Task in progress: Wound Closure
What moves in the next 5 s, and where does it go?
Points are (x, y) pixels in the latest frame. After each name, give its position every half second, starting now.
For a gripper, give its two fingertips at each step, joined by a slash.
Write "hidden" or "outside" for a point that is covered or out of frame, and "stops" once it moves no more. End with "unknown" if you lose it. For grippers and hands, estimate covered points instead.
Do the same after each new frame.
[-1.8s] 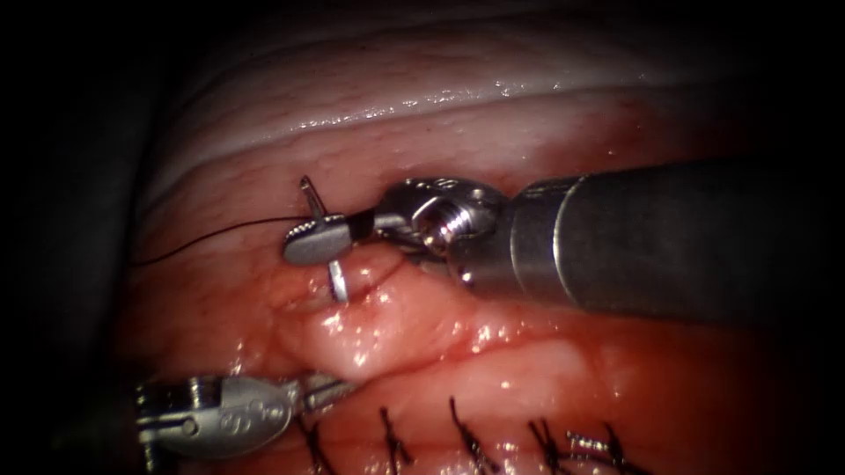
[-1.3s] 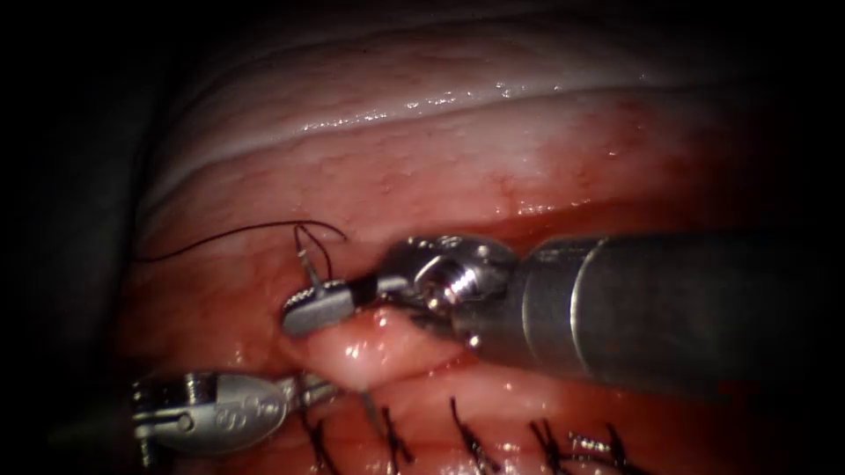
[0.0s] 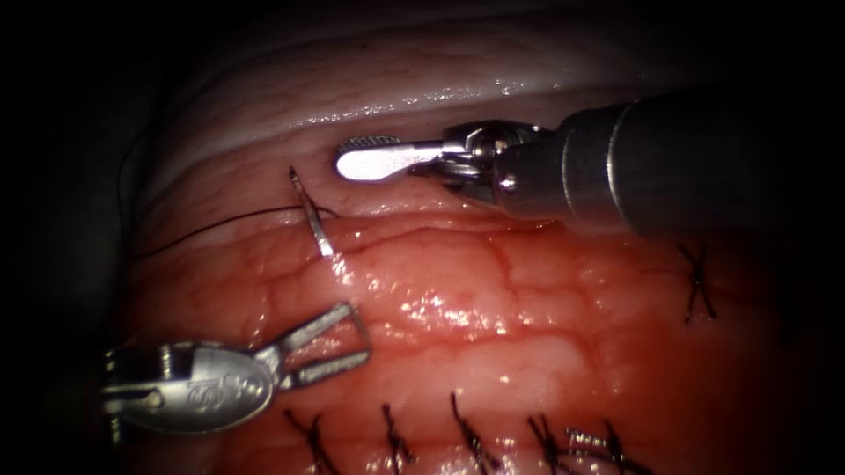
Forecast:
curved suture needle: (329, 259) (329, 260) (331, 261) (334, 298) (343, 330) (263, 307) (172, 278) (153, 281) (169, 293) (173, 292) (181, 292)
black suture thread: (238, 218) (238, 215) (238, 215) (244, 214) (244, 214) (243, 220) (230, 213) (226, 200) (231, 199) stops
left gripper: (351, 307)/(368, 356) (379, 303)/(396, 360) (388, 303)/(401, 350) (392, 339)/(396, 363) (370, 346)/(367, 369) (257, 366)/(253, 407) (150, 387)/(154, 438) (164, 414)/(175, 458) (199, 427)/(211, 467) (204, 417)/(215, 456) (211, 398)/(221, 437)
right gripper: (335, 150)/(338, 166) (380, 149)/(384, 165) (382, 161)/(385, 178) (391, 212)/(396, 243) (376, 298)/(380, 331) (364, 297)/(367, 336) (359, 297)/(362, 341) (347, 284)/(351, 330) (325, 267)/(326, 313) (322, 280)/(323, 314) (332, 308)/(332, 324)

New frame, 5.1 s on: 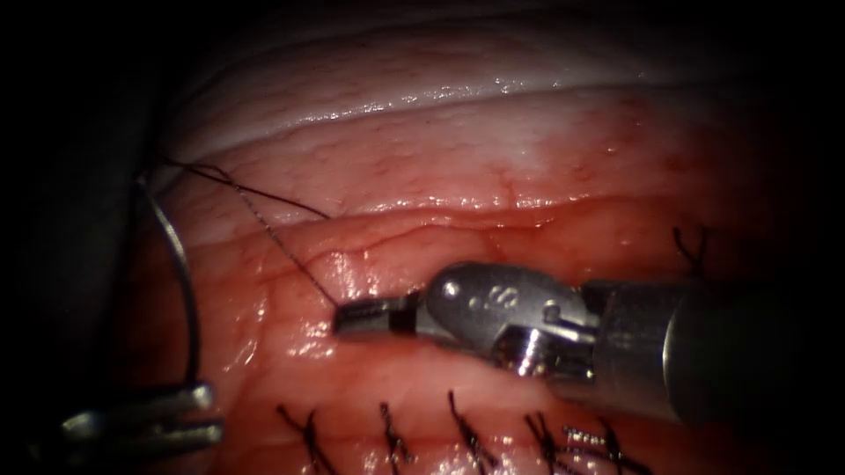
curved suture needle: (182, 292) (193, 372) (105, 294) (104, 247) (118, 238) (143, 238) (136, 237) (93, 219) (114, 209) stops
black suture thread: (234, 201) (267, 292) (224, 268) (217, 254) (231, 252) (271, 280) (260, 315) (218, 310) (218, 310) (222, 313) (244, 328)
left gripper: (213, 395)/(222, 433) outside (92, 343)/(103, 377) (124, 309)/(134, 340) (145, 301)/(154, 332) (174, 306)/(183, 336) (165, 301)/(175, 331) (124, 268)/(132, 296) (155, 259)/(165, 286) (154, 262)/(164, 287) (160, 258)/(169, 283)
right gripper: (334, 314)/(334, 326) outside (353, 343)/(366, 451) (323, 274)/(329, 353) (343, 298)/(344, 332) (379, 391)/(380, 408) outside (314, 383)/(331, 447) (319, 254)/(330, 330) (318, 293)/(319, 307) outside

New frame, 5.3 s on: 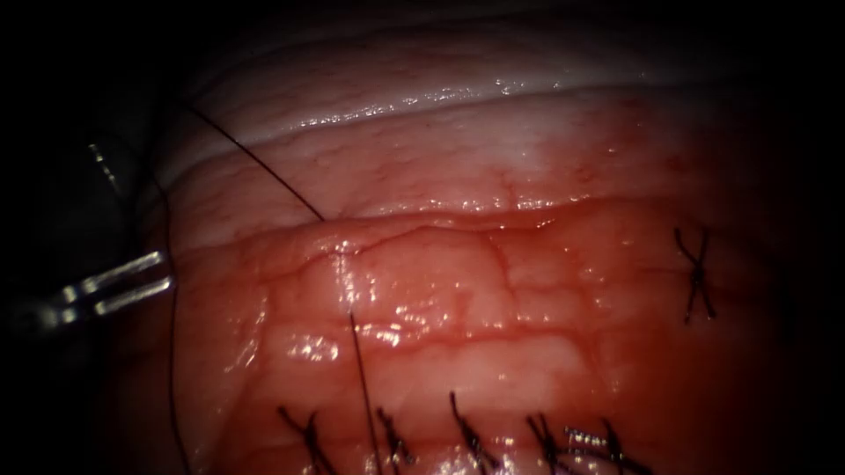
curved suture needle: (121, 206) (129, 207) hidden hidden hidden hidden (47, 141) (77, 155) (100, 165) (107, 169) (111, 172)
black suture thread: (257, 336) (284, 330) (278, 335) (273, 341) (269, 341) (266, 338) (264, 336) (264, 336) (264, 342) stops
left gripper: (164, 256)/(173, 281) (168, 257)/(177, 284) outside outside outside outside (86, 176)/(96, 201) (119, 188)/(130, 212) (143, 198)/(153, 221) (150, 202)/(159, 226) (154, 206)/(162, 230)
right gripper: outside (367, 468)/(380, 473) (432, 402)/(442, 452) (497, 335)/(503, 430) (475, 291)/(481, 398) (396, 263)/(403, 360) (350, 275)/(354, 316) (385, 402)/(386, 419) outside outside (401, 257)/(426, 343)

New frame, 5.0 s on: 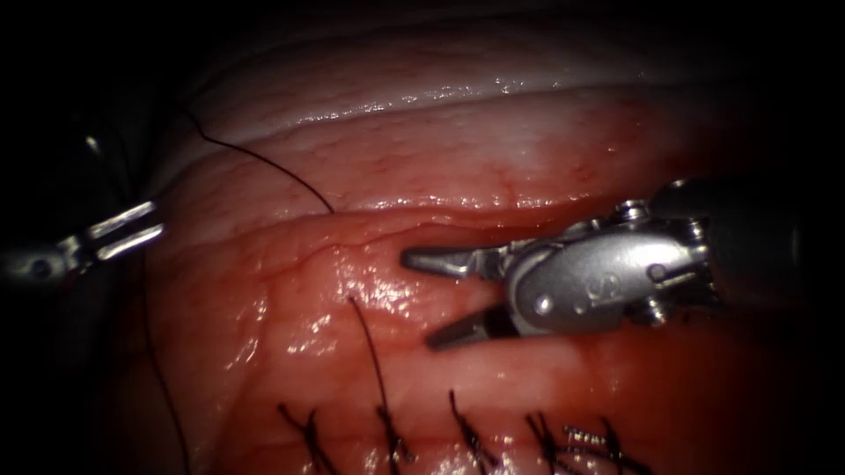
curved suture needle: (111, 172) (111, 172) (115, 172) (120, 175) (124, 178) (124, 178) (124, 178) (129, 181) (129, 185) (129, 185) (107, 175)
black suture thread: (271, 343) (271, 344) (272, 348) (280, 354) (297, 352) (325, 346) (330, 346) (330, 346) (330, 346) (327, 354) (357, 350)
left gripper: (154, 206)/(162, 230) (156, 206)/(164, 230) (160, 206)/(168, 230) (166, 210)/(174, 233) (169, 214)/(177, 237) (169, 214)/(177, 237) (169, 214)/(178, 237) (176, 218)/(184, 241) (174, 223)/(182, 245) (176, 223)/(184, 245) (149, 212)/(157, 236)
right gripper: (401, 257)/(426, 343) (331, 292)/(351, 362) (357, 362)/(359, 377) outside (426, 383)/(456, 446) (427, 255)/(453, 340) (667, 269)/(693, 383) (481, 140)/(500, 236) (358, 222)/(382, 306) (323, 292)/(351, 369) (470, 391)/(475, 409)

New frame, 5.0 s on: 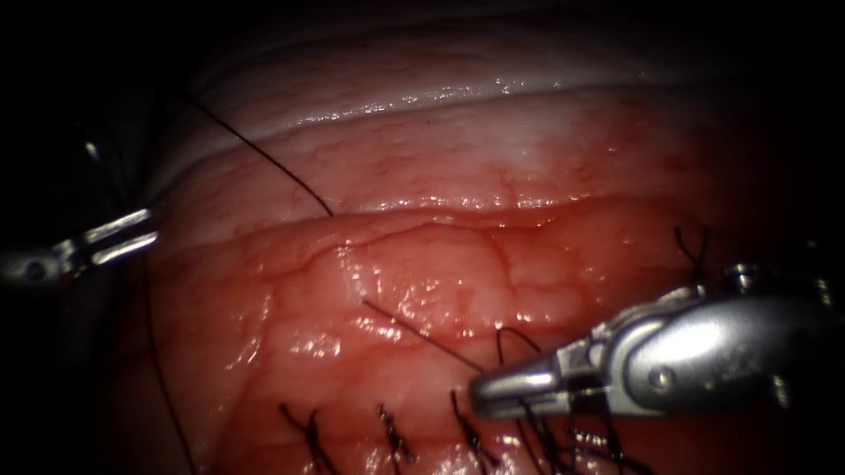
curved suture needle: (107, 175) (118, 175) (123, 178) (123, 178) (127, 180) (130, 181) (132, 182) (134, 182) (138, 183) stops
black suture thread: (357, 350) (370, 350) (416, 310) (429, 317) (436, 323) (436, 323) (436, 322) (436, 342) (415, 371) (412, 379) (414, 383)
left gripper: (149, 212)/(157, 236) (160, 212)/(169, 236) (166, 216)/(174, 240) (166, 218)/(174, 241) (172, 218)/(180, 241) (173, 219)/(181, 243) (176, 220)/(184, 244) (178, 221)/(186, 245) (182, 223)/(190, 246) stops
right gripper: (470, 391)/(475, 409) outside (582, 302)/(603, 406) (652, 307)/(688, 427) outside (501, 166)/(525, 256) (348, 235)/(366, 309) (384, 319)/(391, 342) (487, 448)/(493, 451) (458, 411)/(473, 439) (395, 331)/(421, 395)

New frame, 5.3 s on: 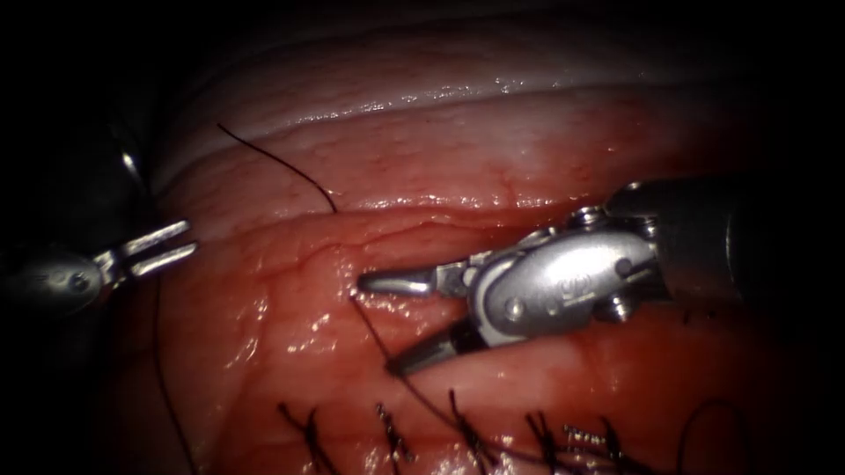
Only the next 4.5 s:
black suture thread: (416, 385) (416, 388) (416, 397) (419, 405) (433, 385) stops
right gripper: (358, 282)/(389, 368) (350, 302)/(374, 370) (371, 357)/(378, 380) (379, 389)/(382, 404) (433, 248)/(458, 333) (415, 127)/(402, 194) (310, 120)/(283, 181) (278, 163)/(263, 201) (278, 152)/(269, 178) (277, 141)/(276, 155)

